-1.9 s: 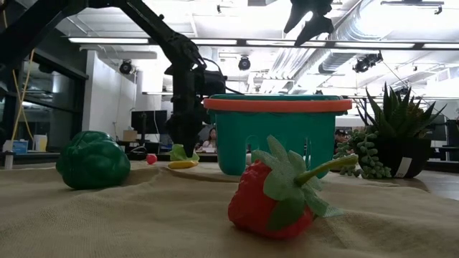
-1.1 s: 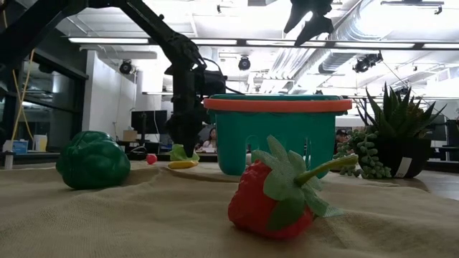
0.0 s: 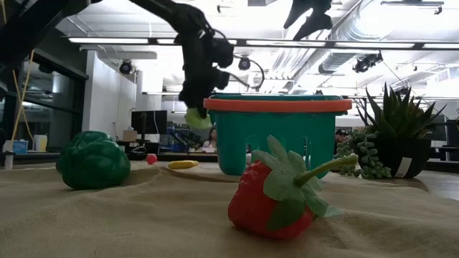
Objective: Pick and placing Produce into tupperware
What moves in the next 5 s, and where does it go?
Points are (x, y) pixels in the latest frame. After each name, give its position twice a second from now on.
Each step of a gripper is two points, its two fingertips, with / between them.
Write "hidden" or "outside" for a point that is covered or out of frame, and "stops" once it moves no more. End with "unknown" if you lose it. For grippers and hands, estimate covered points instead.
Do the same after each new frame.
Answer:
light green lettuce leaf: (199, 118) (212, 76) (226, 37) (239, 25) (250, 48) (255, 76) (258, 95) hidden hidden hidden hidden
robot's left gripper: (199, 119)/(204, 116) (209, 86)/(213, 75) (230, 38)/(231, 18) (246, 32)/(254, 13) (247, 60)/(261, 46) (254, 89)/(270, 77) (260, 105)/(274, 95) (264, 119)/(275, 111) (267, 121)/(277, 114) stops
robot's right gripper: (285, 29)/(294, 41) (310, 6)/(318, 20) (318, 4)/(327, 18) (323, 7)/(330, 21) stops

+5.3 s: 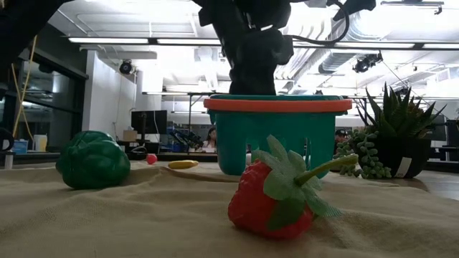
robot's left gripper: (268, 121)/(275, 114) (270, 120)/(277, 113) (277, 69)/(282, 59) (246, 33)/(249, 25) outside outside (127, 12)/outside (113, 9)/outside (114, 10)/outside stops
robot's right gripper: (326, 8)/(333, 22) (326, 7)/(333, 22) (327, 7)/(333, 21) outside/(355, 13) (367, 6)/(368, 27) outside/(359, 25) outside/(341, 14) outside/(370, 20) outside/(454, 16) outside outside

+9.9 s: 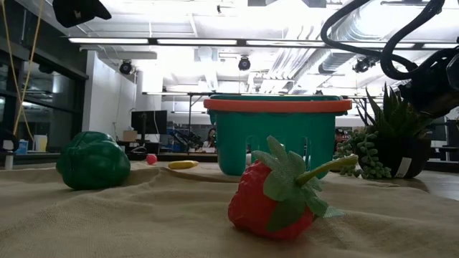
reddish-brown toy produce: hidden hidden (458, 26) (369, 30) (280, 34) (267, 67) hidden hidden hidden hidden hidden
robot's right gripper: outside outside outside outside/(332, 17) (272, 36)/(277, 48) (261, 69)/(264, 77) (260, 109)/(262, 114) (258, 118)/(259, 122) (258, 121)/(259, 127) (255, 120)/(256, 127) (251, 93)/(253, 101)

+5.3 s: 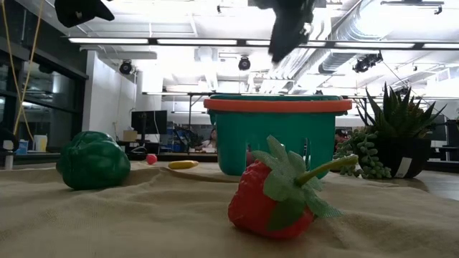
robot's left gripper: (113, 19)/(113, 3) (113, 20)/(113, 3) (113, 20)/(114, 3) (112, 37)/(114, 22) (124, 32)/(124, 11) (122, 26)/(121, 3) (108, 18)/outside outside outside outside (43, 1)/outside
robot's right gripper: (271, 53)/(274, 62) (342, 13)/(349, 28) outside/(388, 4) outside outside outside outside outside (411, 44)/outside outside outside

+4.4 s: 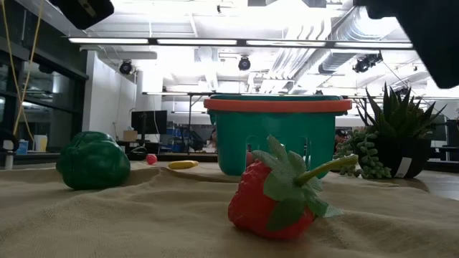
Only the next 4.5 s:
robot's left gripper: outside (43, 1)/outside (44, 1)/outside (45, 0)/outside (46, 2)/outside stops
robot's right gripper: (458, 90)/outside outside outside outside (443, 67)/outside outside outside outside outside outside

